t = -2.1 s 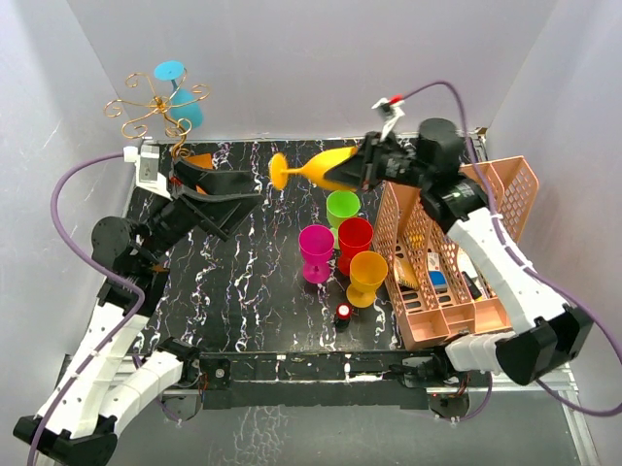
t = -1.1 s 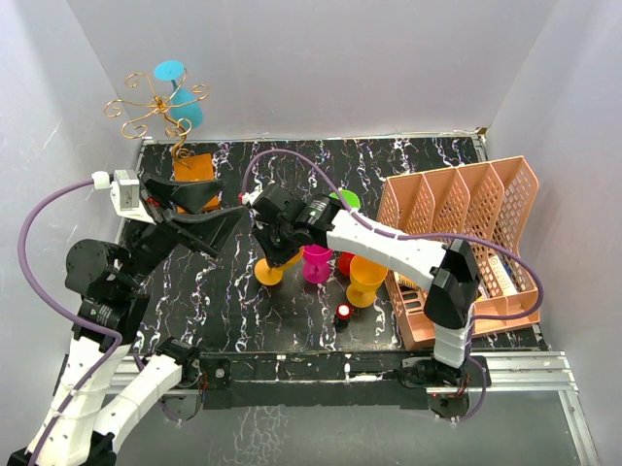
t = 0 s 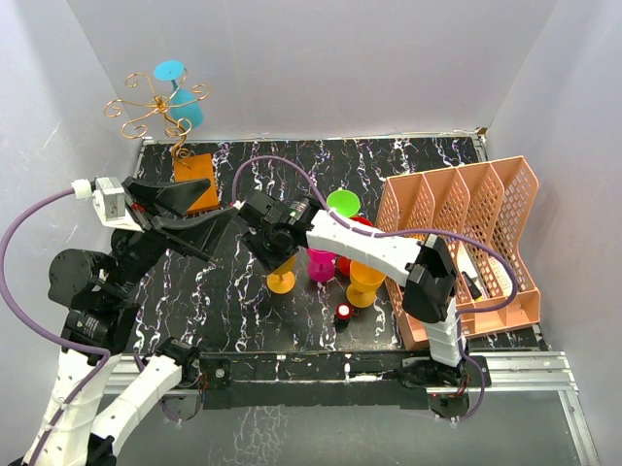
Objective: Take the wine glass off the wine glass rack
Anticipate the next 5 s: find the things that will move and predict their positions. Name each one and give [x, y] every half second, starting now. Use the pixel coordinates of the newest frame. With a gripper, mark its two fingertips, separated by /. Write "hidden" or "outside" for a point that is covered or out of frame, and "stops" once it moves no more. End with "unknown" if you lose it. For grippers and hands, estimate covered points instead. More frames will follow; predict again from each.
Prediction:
blue plastic wine glass: [181, 97] [181, 97] [181, 97] [181, 97] [181, 97] [181, 97] [181, 97] [181, 97] [181, 97] [169, 93] [170, 87]
robot's left gripper: [211, 178]/[237, 203] [214, 169]/[241, 191] [219, 149]/[250, 152] [216, 137]/[254, 129] [170, 113]/[198, 94] [150, 89]/[166, 68] [155, 81]/[163, 67] [156, 79]/[162, 68] [159, 77]/[163, 68] [160, 69]/[160, 67] [160, 60]/[160, 58]
robot's right gripper: [268, 271]/[278, 262] [268, 249]/[297, 225] [300, 242]/[333, 220] [317, 232]/[352, 211] [323, 230]/[358, 209] [326, 228]/[362, 207] [325, 228]/[362, 208] [324, 231]/[360, 212] stops

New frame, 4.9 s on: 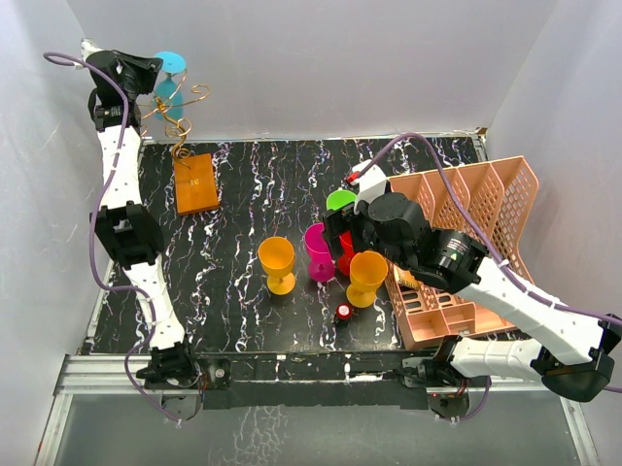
blue plastic wine glass: [169, 88] [176, 80] [179, 79] [185, 82] [192, 90] [191, 93] [188, 90] [184, 84] [175, 89] [161, 72] [158, 52]
robot's left gripper: [160, 62]/[160, 60] [164, 52]/[164, 51] [166, 53]/[166, 51] [173, 55]/[173, 53] [183, 65]/[183, 63] [180, 68]/[181, 67] [177, 67]/[177, 65] [169, 57]/[169, 56] [160, 64]/[160, 62] [142, 50]/[142, 48] [141, 32]/[141, 31]

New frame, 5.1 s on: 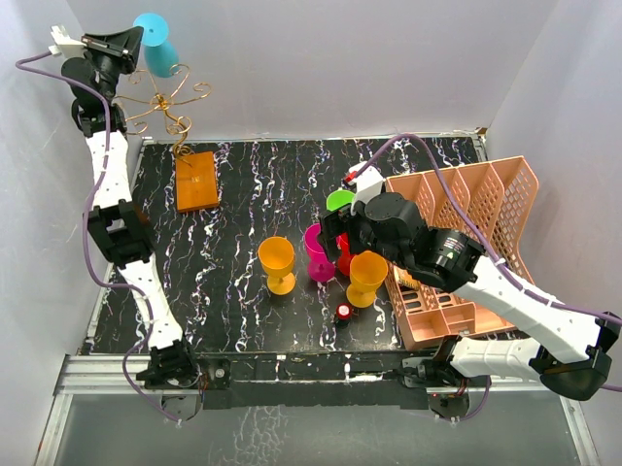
blue plastic wine glass: [157, 47] [163, 19] [227, 85] [256, 141] [277, 170] [295, 182] [319, 166] [325, 158] [291, 190] [241, 245] [241, 271]
robot's left gripper: [141, 28]/[141, 27] outside [195, 81]/[194, 82] [221, 131]/[219, 131] [232, 161]/[231, 162] [232, 165]/[230, 166] [251, 167]/[226, 189] [249, 167]/[246, 184] [213, 154]/[234, 168] [167, 164]/[205, 168] [126, 169]/[168, 162]
robot's right gripper: [318, 236]/[353, 217] [316, 236]/[351, 218] [318, 224]/[353, 207] [314, 174]/[338, 160] [307, 173]/[304, 161] [324, 191]/[323, 189] [342, 185]/[342, 183] [339, 159]/[340, 159] [291, 193]/[293, 193] [236, 254]/[238, 253] [238, 290]/[239, 288]

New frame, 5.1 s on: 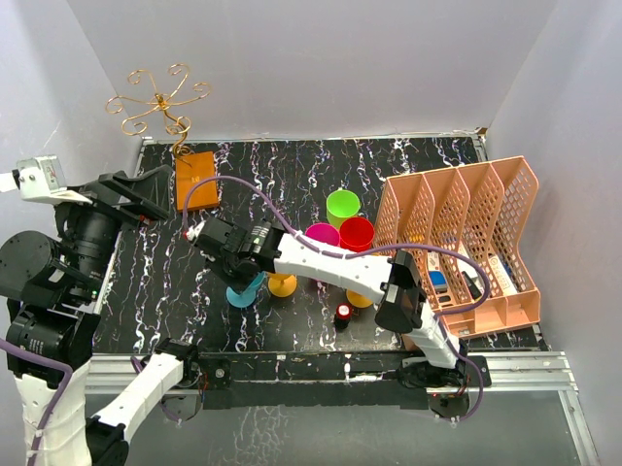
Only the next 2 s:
robot's left gripper: [126, 170]/[168, 163] [121, 173]/[164, 166] [119, 173]/[164, 167] [124, 163]/[170, 157] [119, 143]/[167, 138]
robot's right gripper: [236, 289]/[238, 287] [231, 291]/[239, 283] [228, 247]/[247, 231] [337, 178]/[375, 162] [427, 161]/[473, 152]

